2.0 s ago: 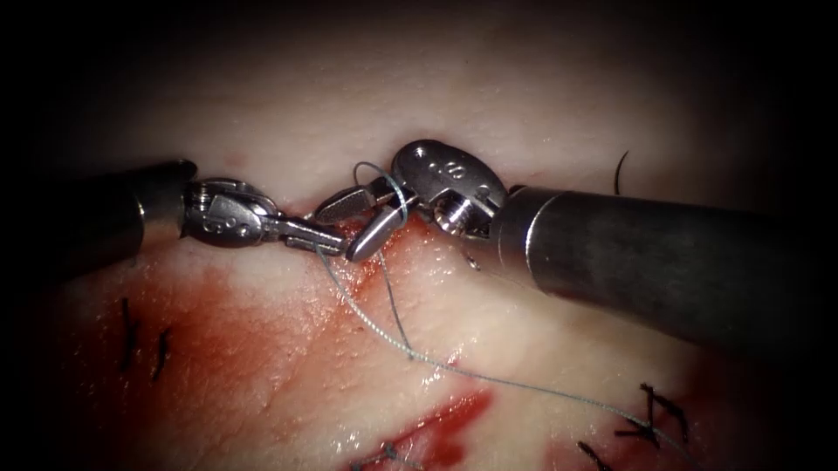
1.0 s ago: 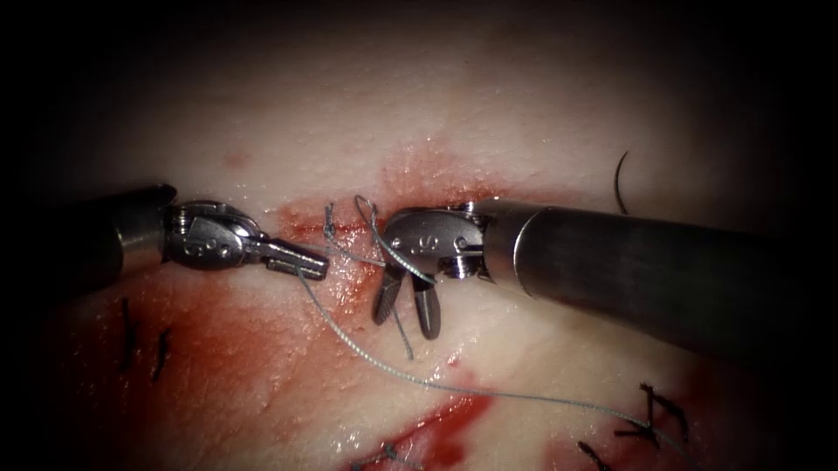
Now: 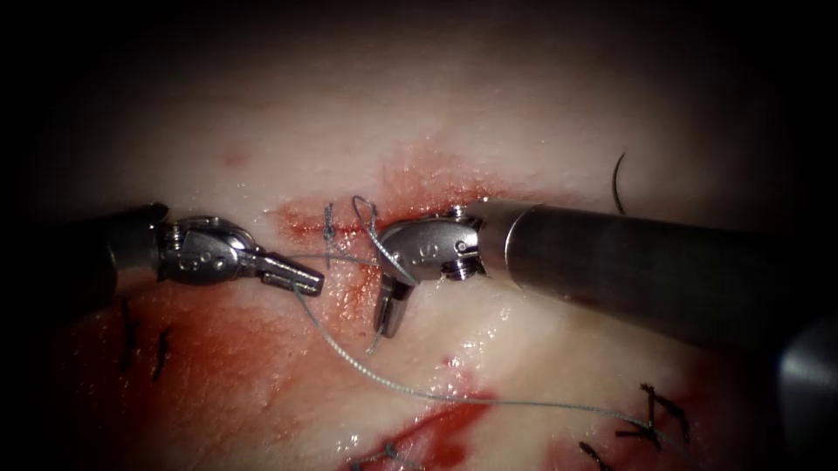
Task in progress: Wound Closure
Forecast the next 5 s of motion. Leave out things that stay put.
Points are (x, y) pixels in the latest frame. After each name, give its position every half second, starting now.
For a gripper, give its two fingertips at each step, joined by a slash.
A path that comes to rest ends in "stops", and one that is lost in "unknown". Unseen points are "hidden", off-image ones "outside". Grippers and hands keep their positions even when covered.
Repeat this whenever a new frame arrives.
blue suture thread: (386, 360) (354, 321) (371, 333) (366, 328) (365, 321) (362, 321) (359, 321) (345, 315) (337, 324) (345, 355) (354, 386)
left gripper: (323, 280)/(318, 293) (368, 389)/(364, 402) outside outside outside outside outside outside (406, 437)/(400, 452) (377, 396)/(371, 413) (348, 356)/(342, 373)
right gripper: (380, 332)/(389, 336) (375, 264)/(385, 268) (379, 232)/(392, 236) (371, 181)/(380, 186) (360, 161)/(371, 169) (354, 154)/(373, 176) (348, 148)/(374, 183) (348, 145)/(371, 193) (331, 171)/(350, 220) (289, 240)/(304, 270) (247, 309)/(257, 319)

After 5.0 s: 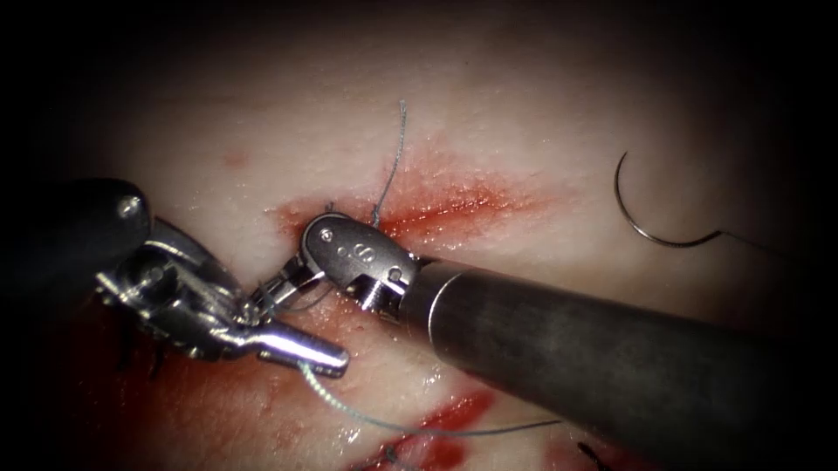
blue suture thread: (354, 386) (358, 377) (363, 368) (363, 317) (362, 254) (368, 215) (375, 222) (388, 266) (391, 312) (371, 322) (373, 310)
left gripper: (348, 356)/(342, 373) (321, 322)/(315, 338) (294, 288)/(288, 304) (302, 212)/(301, 229) (319, 124)/(323, 144) (332, 63)/(339, 81) (342, 49)/(348, 64) (341, 69)/(345, 85) (326, 135)/(329, 150) (335, 197)/(339, 211) (371, 253)/(373, 267)
right gripper: (247, 309)/(257, 319) (268, 302)/(276, 313) (289, 294)/(296, 306) (274, 291)/(280, 303) (249, 288)/(256, 300) (249, 277)/(255, 289) (255, 253)/(274, 292) (276, 195)/(299, 252) (320, 135)/(337, 190) (343, 110)/(357, 166) (368, 126)/(377, 175)

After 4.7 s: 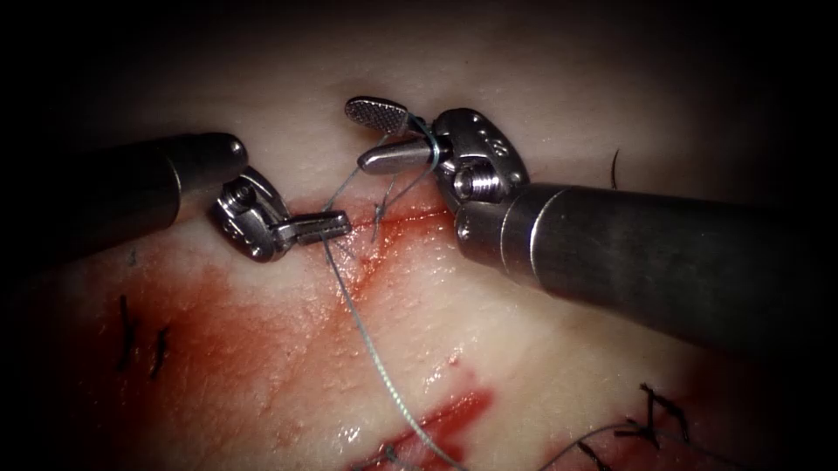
blue suture thread: (360, 318) (382, 305) (399, 295) (399, 296) (400, 297) (403, 297) (407, 297) (408, 292) stops
left gripper: (346, 216)/(350, 230) (387, 278)/(389, 292) (421, 329)/(421, 342) (424, 332)/(424, 345) (426, 335)/(426, 348) (428, 338)/(427, 351) (430, 340)/(429, 354) (433, 342)/(432, 356) (432, 340)/(431, 353) (429, 342)/(428, 355) (432, 349)/(430, 362)
right gripper: (347, 106)/(359, 164) (381, 140)/(389, 183) (413, 173)/(417, 200) (423, 191)/(424, 205) (415, 197)/(409, 206) (418, 190)/(392, 209) (436, 183)/(405, 202) (429, 181)/(421, 190) (432, 184)/(429, 190) (431, 180)/(427, 186) (426, 182)/(416, 193)

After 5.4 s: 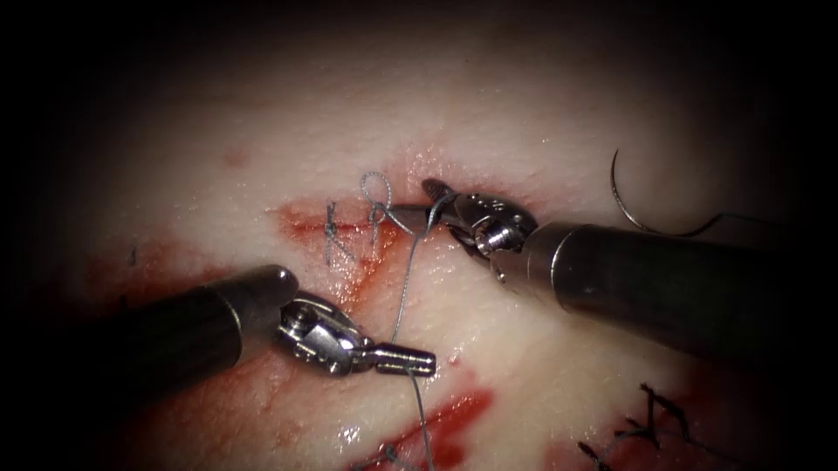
blue suture thread: (405, 288) (406, 293) (400, 293) (379, 292) (357, 296) (316, 326) (308, 347) (313, 345) (337, 327) (347, 319) (348, 281)
left gripper: (435, 358)/(432, 373) (436, 365)/(433, 379) (428, 367)/(425, 381) (394, 349)/(392, 364) (342, 334)/(341, 349) (249, 308)/(247, 325) (139, 288)/(137, 306) (127, 280)/(126, 300) (41, 262)/(40, 289) (8, 236)/(8, 264) (44, 165)/(51, 185)
right gripper: (424, 183)/(388, 213) (424, 198)/(394, 239) (416, 202)/(391, 246) (415, 171)/(388, 226) (424, 184)/(398, 244) (430, 199)/(408, 261) (454, 184)/(434, 244) (465, 183)/(451, 242) (518, 196)/(509, 263) (531, 194)/(521, 256) (519, 218)/(513, 254)

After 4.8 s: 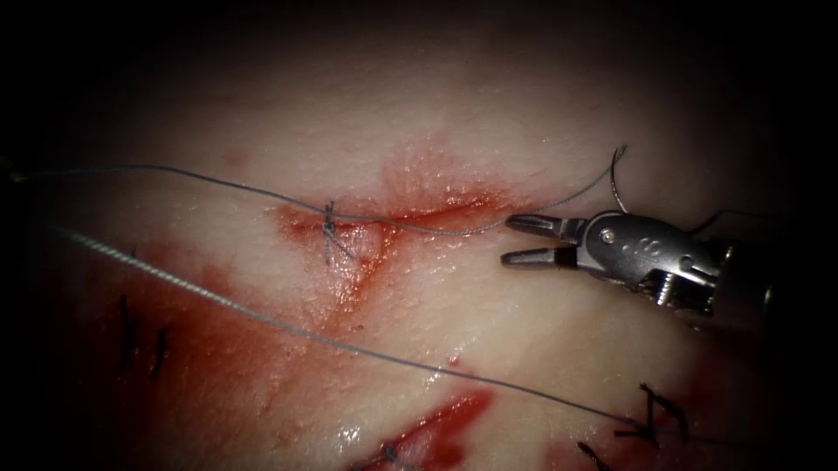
blue suture thread: (347, 285) (350, 274) (353, 238) (354, 226) (354, 225) (354, 225) (354, 225) (354, 225) (354, 225) (354, 225) (399, 229)
curved suture needle: (646, 221) (646, 221) (646, 221) (646, 221) (646, 221) (646, 221) (646, 221) (646, 221) (646, 221) (653, 221) (559, 217)
left gripper: (18, 173)/(24, 194) (83, 154)/(91, 173) (168, 282)/(172, 312) (93, 266)/(116, 384) outside (88, 229)/(139, 366) (462, 198)/(498, 314) (630, 156)/(639, 232) (631, 182)/(626, 243) (644, 217)/(642, 228) (546, 216)/(545, 226)
right gripper: (507, 220)/(501, 258) (536, 217)/(531, 248) (548, 219)/(543, 249) (549, 223)/(546, 252) (545, 228)/(543, 258) (585, 226)/(581, 256) (644, 222)/(636, 264) (665, 225)/(656, 266) (721, 224)/(710, 266) (707, 221)/(694, 264) (690, 215)/(666, 268)

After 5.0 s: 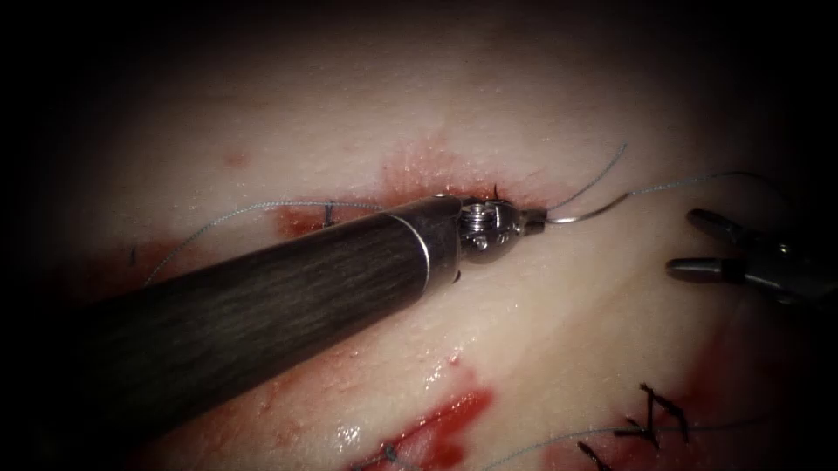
blue suture thread: (399, 229) (448, 226) (464, 225) (471, 225) (478, 225) (478, 225) (467, 227) (460, 229) (458, 229) (458, 294) (458, 294)
curved suture needle: (559, 217) (455, 207) (434, 212) (434, 221) (433, 229) (431, 232) (485, 232) (478, 199) (463, 179) (574, 152) (562, 158)
left gripper: (546, 216)/(545, 226) (441, 204)/(450, 211) (423, 204)/(434, 211) (427, 208)/(438, 215) (431, 212)/(443, 218) (431, 213)/(444, 220) (413, 212)/(468, 306) (330, 221)/(359, 288) (329, 137)/(347, 188) (415, 187)/(415, 242) (414, 196)/(412, 204)
right gripper: (690, 215)/(666, 268) (606, 200)/(578, 232) (553, 192)/(522, 219) (508, 184)/(474, 212) (463, 177)/(426, 205) (454, 180)/(436, 193) (495, 173)/(486, 187) (469, 140)/(465, 156) (449, 119)/(446, 137) (564, 84)/(562, 101) (549, 96)/(546, 114)

